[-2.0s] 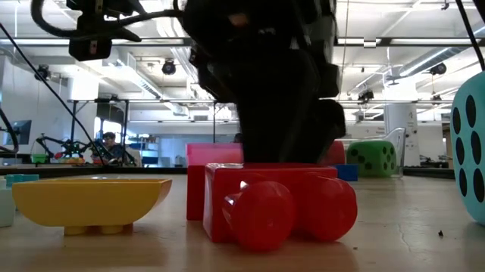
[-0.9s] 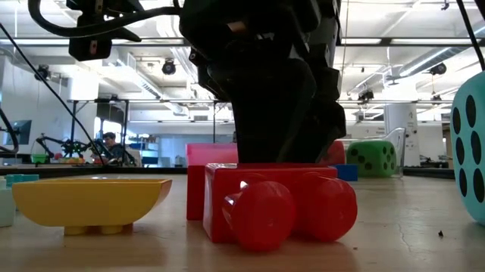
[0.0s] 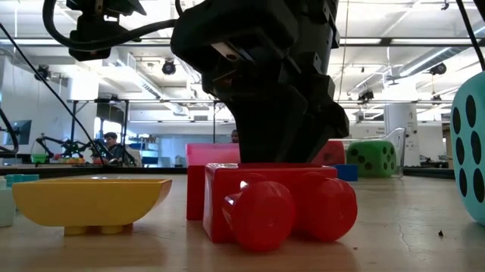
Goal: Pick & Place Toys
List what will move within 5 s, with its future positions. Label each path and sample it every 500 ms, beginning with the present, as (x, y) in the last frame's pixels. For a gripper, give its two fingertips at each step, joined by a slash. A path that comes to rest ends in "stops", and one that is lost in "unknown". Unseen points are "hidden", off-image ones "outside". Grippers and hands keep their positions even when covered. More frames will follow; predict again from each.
pale yellow block: hidden hidden hidden (280, 123) (248, 78) (236, 70) (243, 93) (251, 117) hidden hidden hidden
robot's left gripper: (140, 40)/(146, 15) (140, 40)/(146, 15) (140, 40)/(146, 15) (140, 40)/(146, 15) (140, 40)/(146, 15) (140, 40)/(146, 15) (140, 40)/(146, 15) (140, 40)/(146, 15) (140, 39)/(145, 13) (149, 23)/outside (149, 24)/outside
robot's right gripper: (253, 203)/(273, 205) (255, 203)/(273, 205) (271, 206)/(285, 206) (278, 148)/(289, 154) (244, 64)/(254, 78) (223, 69)/(231, 77) (236, 83)/(243, 89) (243, 120)/(251, 123) (254, 143)/(258, 144) (260, 158)/(264, 158) (263, 164)/(267, 164)

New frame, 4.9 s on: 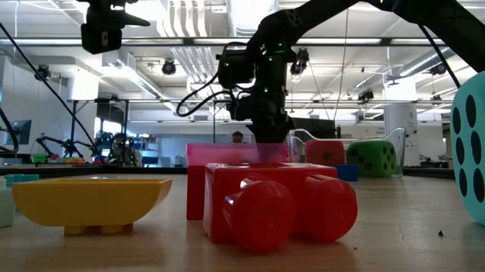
robot's left gripper: (149, 24)/outside (149, 24)/outside (149, 24)/outside (147, 23)/outside (147, 23)/outside (147, 23)/outside (141, 28)/outside outside outside outside outside
robot's right gripper: (263, 164)/(267, 164) (262, 164)/(267, 164) (257, 161)/(268, 161) (242, 132)/(255, 134) (240, 136)/(256, 138) (230, 140)/(248, 145) (243, 110)/(261, 118) (235, 87)/(267, 98) (227, 130)/(265, 136) (231, 183)/(267, 178) (232, 189)/(268, 182)

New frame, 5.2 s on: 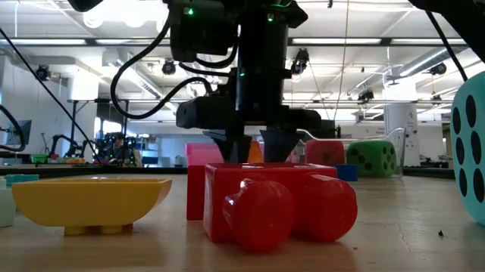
orange block: (254, 161) (260, 152) (256, 71) (241, 79) (238, 103) (236, 127) (233, 130) (237, 144) (239, 146) hidden hidden
robot's right gripper: (236, 188)/(265, 183) (246, 178)/(261, 177) (249, 80)/(261, 86) (233, 84)/(242, 90) (229, 120)/(237, 124) (228, 132)/(236, 136) (224, 132)/(232, 136) (227, 156)/(235, 159) (232, 156)/(240, 159) (234, 164)/(243, 166) (234, 165)/(242, 166)

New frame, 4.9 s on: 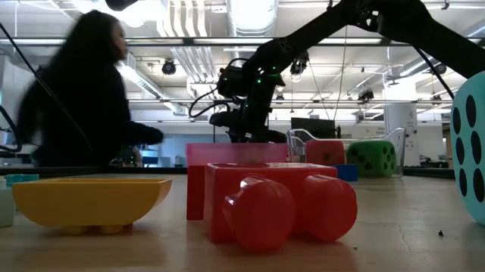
robot's left gripper: outside outside outside outside (150, 1)/outside (152, 35)/(146, 7) (146, 59)/(145, 32) (149, 61)/(156, 35) (144, 58)/(149, 30) stops
robot's right gripper: (234, 165)/(242, 166) (234, 164)/(243, 166) (229, 162)/(247, 166) (237, 137)/(254, 142) (262, 90)/(277, 99) (305, 39)/(318, 59) (349, 15)/(360, 43) (336, 113)/(367, 121) (327, 144)/(355, 153) (323, 166)/(351, 171) (324, 176)/(352, 179)

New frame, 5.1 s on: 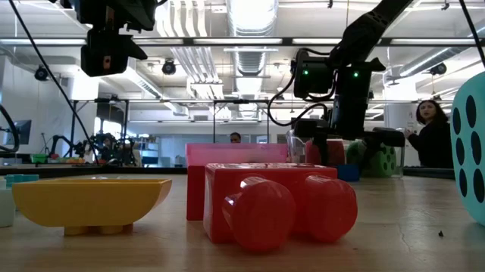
blue block: (343, 173) (343, 173) (331, 138) (293, 92) (245, 89) (225, 109) (221, 124) (228, 137) (228, 139) hidden hidden
robot's left gripper: (144, 58)/(149, 30) (144, 58)/(149, 30) (145, 59)/(149, 31) (144, 57)/(148, 28) outside outside outside outside outside outside outside
robot's right gripper: (325, 176)/(351, 179) (325, 176)/(352, 180) (315, 149)/(341, 157) (274, 79)/(294, 97) (227, 80)/(244, 95) (210, 104)/(226, 114) (209, 122)/(225, 130) (218, 139)/(236, 146) (215, 138)/(233, 144) (217, 146)/(235, 152) (224, 157)/(243, 162)

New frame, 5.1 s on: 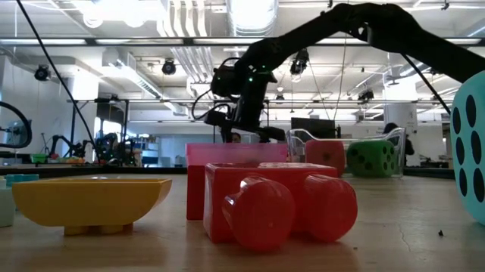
robot's left gripper: outside outside outside outside outside (154, 24)/outside (174, 86)/(156, 56) (140, 124)/(78, 90) (143, 145)/(77, 119) (153, 173)/(88, 169) (143, 197)/(83, 212)
robot's right gripper: (226, 160)/(245, 164) (229, 166)/(249, 169) (225, 164)/(250, 168) (231, 149)/(259, 153) (242, 78)/(267, 91) (298, 16)/(323, 39) (331, 10)/(349, 39) (353, 8)/(368, 41) stops

